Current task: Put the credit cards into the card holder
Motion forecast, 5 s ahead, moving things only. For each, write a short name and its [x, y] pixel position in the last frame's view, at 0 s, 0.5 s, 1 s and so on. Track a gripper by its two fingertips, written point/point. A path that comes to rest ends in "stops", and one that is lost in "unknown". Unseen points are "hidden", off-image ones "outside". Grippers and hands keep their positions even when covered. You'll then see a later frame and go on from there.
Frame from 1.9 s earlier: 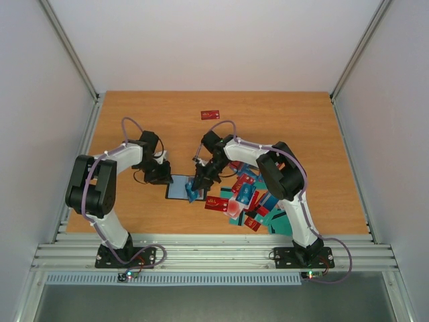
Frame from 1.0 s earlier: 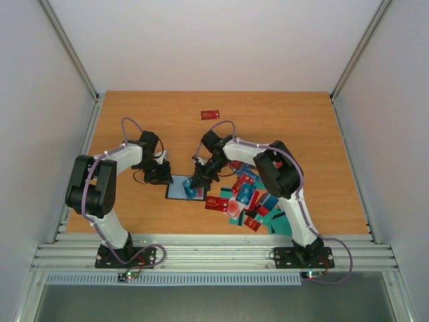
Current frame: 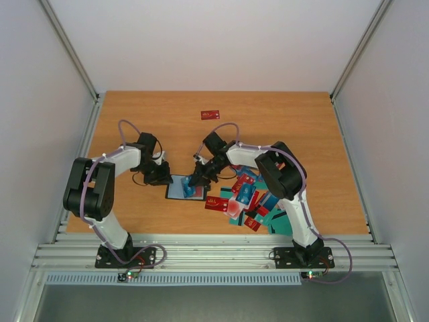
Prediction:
robot's left gripper: [168, 183]/[173, 182] [168, 183]/[173, 182] [168, 183]/[173, 182] [168, 183]/[173, 182] [168, 183]/[173, 182] [169, 184]/[173, 182] [168, 187]/[173, 185] [167, 189]/[171, 188] [168, 191]/[173, 190] stops

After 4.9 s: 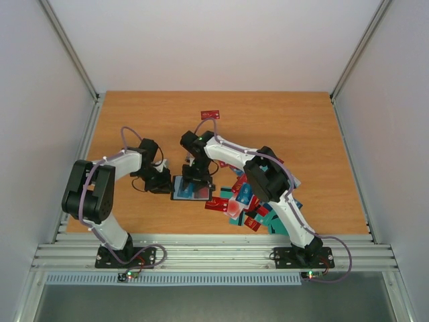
robot's left gripper: [170, 192]/[174, 191] [170, 192]/[175, 191] [170, 192]/[175, 190] [168, 189]/[173, 187] [172, 182]/[177, 180] [175, 186]/[180, 184] [175, 187]/[180, 185] [175, 188]/[181, 186] [176, 188]/[181, 186] [178, 185]/[182, 184] [181, 185]/[183, 184]
robot's right gripper: [183, 190]/[194, 191] [182, 190]/[192, 190] [180, 189]/[190, 188] [181, 190]/[191, 189] [183, 184]/[193, 183] [184, 184]/[190, 183] stops

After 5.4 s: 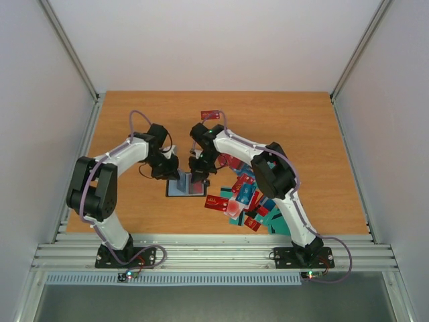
robot's left gripper: [178, 178]/[179, 178] [172, 176]/[174, 176] [172, 179]/[180, 179] [167, 186]/[178, 184] [169, 186]/[180, 183] [169, 180]/[180, 178] [171, 183]/[181, 181] [171, 184]/[182, 181] [173, 184]/[183, 181] [179, 180]/[184, 179] [183, 179]/[183, 179]
robot's right gripper: [193, 182]/[194, 182] [216, 173]/[218, 174] [222, 176]/[225, 177] [193, 175]/[195, 175] [190, 184]/[190, 184] stops

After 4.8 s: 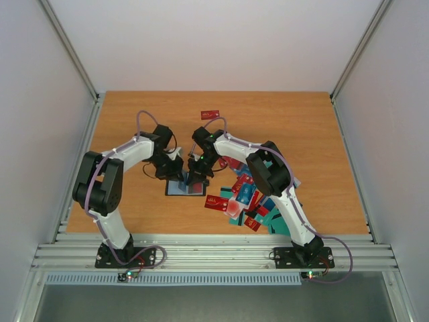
robot's left gripper: [183, 180]/[183, 180] [182, 173]/[182, 173] [185, 174]/[186, 174] [186, 173]/[192, 175] [194, 176]/[205, 179] [199, 174]/[212, 176] [219, 178]/[229, 180] [240, 193]/[242, 193] [239, 197]/[241, 198] stops
robot's right gripper: [188, 185]/[188, 185] [200, 180]/[200, 180] [212, 184]/[213, 185] [217, 184]/[218, 184] [229, 177]/[230, 177] [234, 179]/[234, 179] [250, 185]/[256, 189] [253, 181]/[259, 187] stops

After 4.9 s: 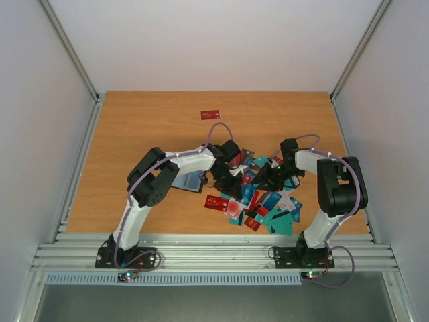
blue VIP credit card: [245, 194] [246, 195] [246, 194] [246, 193] [244, 193] [243, 194] [241, 194] [238, 193] [237, 189] [234, 168] [221, 149]
robot's left gripper: [239, 199]/[241, 199] [240, 199]/[241, 199] [240, 199]/[241, 200] [240, 199]/[241, 200] [239, 200]/[241, 200] [239, 202]/[241, 202] [239, 201]/[241, 202] [224, 182]/[230, 182] [213, 176]/[221, 175] [203, 156]/[213, 152] [202, 145]/[207, 139]
robot's right gripper: [252, 183]/[258, 188] [253, 184]/[258, 189] [253, 185]/[257, 189] [251, 185]/[254, 187] [248, 187]/[250, 189] [245, 189]/[246, 190] [244, 190]/[245, 191] [243, 188]/[243, 189] [242, 183]/[242, 183] [240, 164]/[241, 164] [229, 143]/[229, 143]

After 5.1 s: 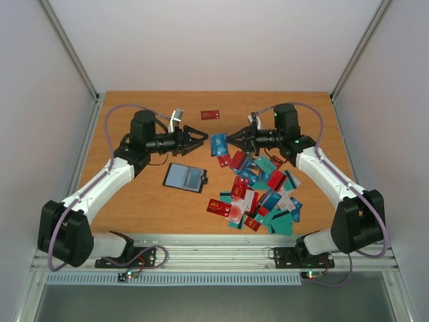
blue VIP credit card: [219, 144] [214, 136] [209, 132] [206, 131] [207, 132] [209, 138] [216, 154] [221, 160] [223, 162] [222, 162] [219, 162]
robot's left gripper: [202, 141]/[206, 136] [201, 135]/[203, 131] [200, 134]/[202, 131] [202, 130]/[202, 130] [202, 130]/[202, 130] [201, 136]/[203, 132] [176, 185]/[186, 183] [186, 202]/[195, 202] [196, 195]/[203, 194] [203, 184]/[210, 183] [172, 169]/[178, 167]
robot's right gripper: [226, 140]/[227, 140] [221, 130]/[221, 131] [216, 126]/[216, 127] [213, 123]/[214, 130] [213, 130]/[214, 133] [212, 137]/[212, 138] [221, 155]/[221, 155] [225, 161]/[226, 161] [228, 162]/[228, 162] [228, 162]/[229, 163] [215, 162]/[216, 163]

